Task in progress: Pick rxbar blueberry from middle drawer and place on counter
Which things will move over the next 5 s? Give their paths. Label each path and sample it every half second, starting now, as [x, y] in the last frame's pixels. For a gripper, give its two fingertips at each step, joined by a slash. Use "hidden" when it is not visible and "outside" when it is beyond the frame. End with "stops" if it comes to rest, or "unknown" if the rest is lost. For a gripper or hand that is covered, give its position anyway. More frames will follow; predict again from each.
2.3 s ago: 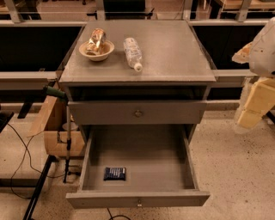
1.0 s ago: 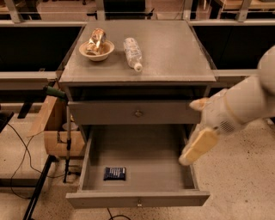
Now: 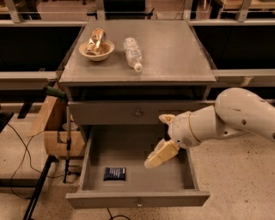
robot gripper: [147, 165]/[159, 117] [137, 166]/[147, 122] [127, 166]/[135, 127] [126, 170]/[134, 130] [125, 171]/[133, 131] [120, 177]/[125, 138] [116, 181]/[120, 143] [113, 183]/[118, 146] [110, 184]/[115, 147] [107, 185]/[113, 148] [106, 184]/[113, 150]

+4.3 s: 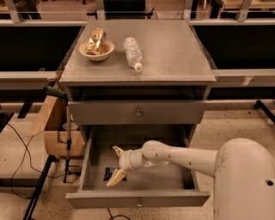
blue snack bar: [115, 174] [115, 174] [115, 174] [115, 174] [115, 174] [115, 174] [117, 173] [120, 171] [123, 167] [128, 162] [139, 152]
robot gripper: [108, 185]/[113, 147] [107, 184]/[113, 149] [105, 183]/[112, 151] [107, 183]/[113, 155] [109, 182]/[114, 158] [111, 180]/[115, 161] [112, 178]/[115, 164] [114, 175]/[116, 164] [116, 172]/[118, 160] [122, 166]/[123, 154] [133, 157]/[133, 144]

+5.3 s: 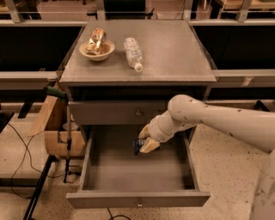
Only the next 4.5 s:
blue snack bar: [146, 146] [154, 135] [159, 121] [153, 103] [138, 92] [118, 85] [105, 77] [99, 71] [94, 68] [97, 67]
robot gripper: [140, 151]/[139, 137] [148, 141]/[147, 126] [152, 128]/[152, 112] [145, 110]/[146, 94] [129, 99]/[130, 83] [109, 91]/[110, 76] [96, 83]/[98, 68] [90, 76]/[94, 62] [86, 72]/[89, 60] [89, 71]/[93, 59]

